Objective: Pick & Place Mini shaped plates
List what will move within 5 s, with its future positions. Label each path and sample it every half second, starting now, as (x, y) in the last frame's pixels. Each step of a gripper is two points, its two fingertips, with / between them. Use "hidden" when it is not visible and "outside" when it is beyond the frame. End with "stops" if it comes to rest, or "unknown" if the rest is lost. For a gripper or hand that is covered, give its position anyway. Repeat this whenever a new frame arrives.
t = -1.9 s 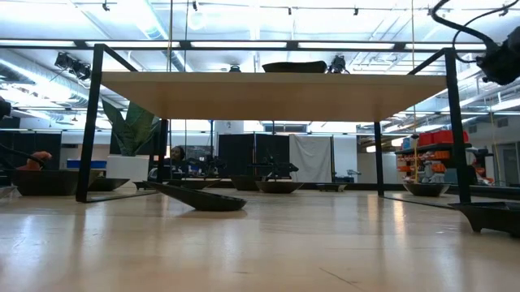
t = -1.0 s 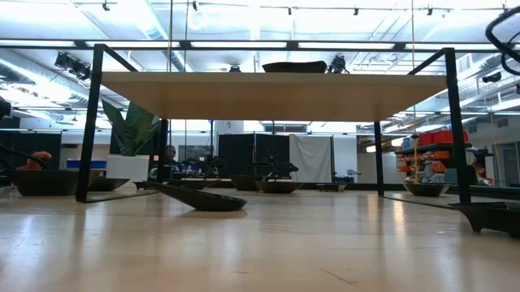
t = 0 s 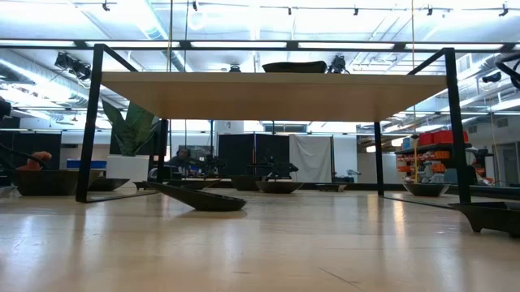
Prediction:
small black leaf-shaped plate: hidden hidden hidden hidden hidden hidden (444, 8) hidden hidden (355, 15) (352, 30)
robot's right gripper: outside outside outside outside outside outside outside outside (371, 20)/(371, 20) (361, 13)/(361, 13) (365, 36)/(365, 36)

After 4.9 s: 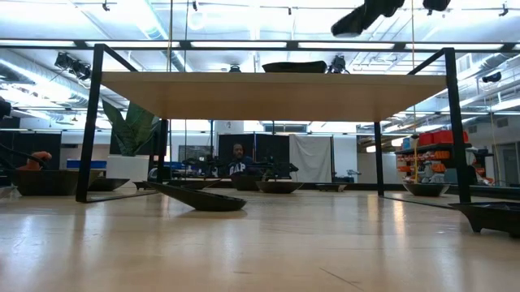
small black leaf-shaped plate: (350, 24) (361, 55) (364, 69) (366, 71) (368, 77) stops
robot's right gripper: (362, 27)/(362, 27) (374, 58)/(374, 58) (373, 74)/(373, 74) (373, 75)/(374, 75) (375, 77)/(382, 78) (373, 70)/(387, 73) (382, 61)/(393, 65) (385, 66)/(394, 70) (392, 80)/(400, 82) (426, 117)/(437, 117) (424, 142)/(436, 143)

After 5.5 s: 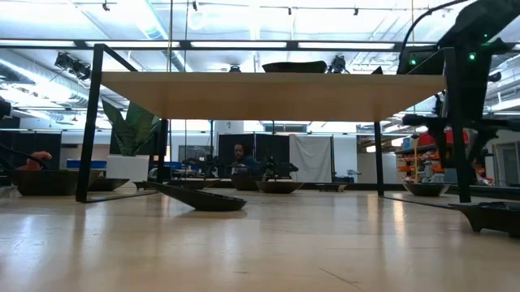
small black shallow dish: (426, 189) (426, 189) (426, 189) (426, 189) (426, 189) (425, 189) (424, 189) (422, 189) (422, 189) (417, 186) (399, 161)
robot's right gripper: (442, 169)/(463, 172) (435, 179)/(459, 185) (434, 182)/(457, 189) (439, 184)/(455, 188) (441, 184)/(452, 187) (436, 185)/(452, 189) (435, 188)/(450, 192) (440, 190)/(446, 192) (442, 191)/(443, 191) (440, 189)/(441, 189) (417, 158)/(417, 158)

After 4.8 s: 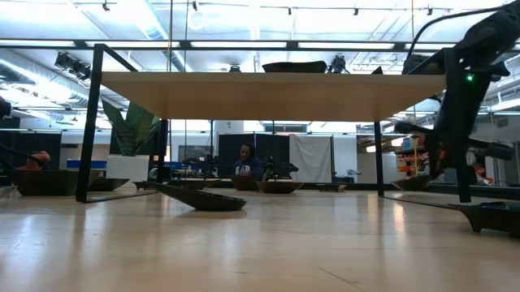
small black shallow dish: (411, 182) (386, 135) hidden (315, 40) (273, 12) (250, 4) hidden hidden hidden (182, 55) (177, 61)
robot's right gripper: (431, 178)/(432, 179) (401, 134)/(401, 134) (368, 83)/(368, 83) (326, 42)/(326, 42) (286, 22)/(286, 22) (251, 15)/(251, 15) outside outside (205, 27)/(205, 27) (201, 56)/(201, 56) (197, 71)/(197, 71)

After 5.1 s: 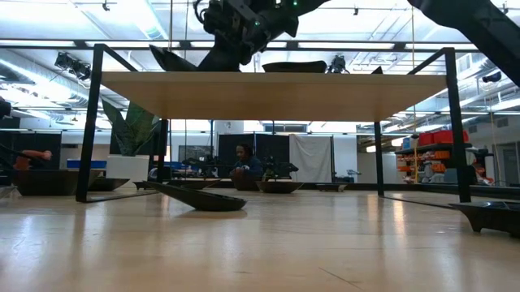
robot's right gripper: (196, 72)/(196, 72) (192, 78)/(192, 78) (192, 80)/(192, 80) (193, 81)/(193, 83) (193, 79)/(193, 85) (200, 59)/(200, 67) (215, 12)/(215, 23) (224, 8)/(222, 20) outside outside outside

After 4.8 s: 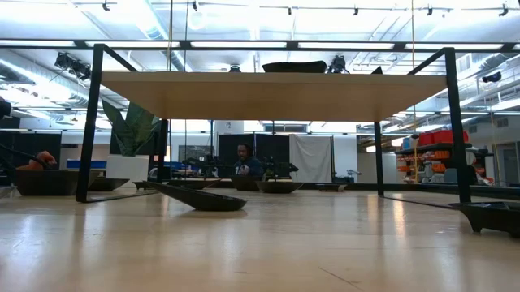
robot's right gripper: outside outside outside/(353, 21) (421, 25)/(399, 45) (428, 20)/(405, 41) outside/(435, 25) outside outside outside outside outside

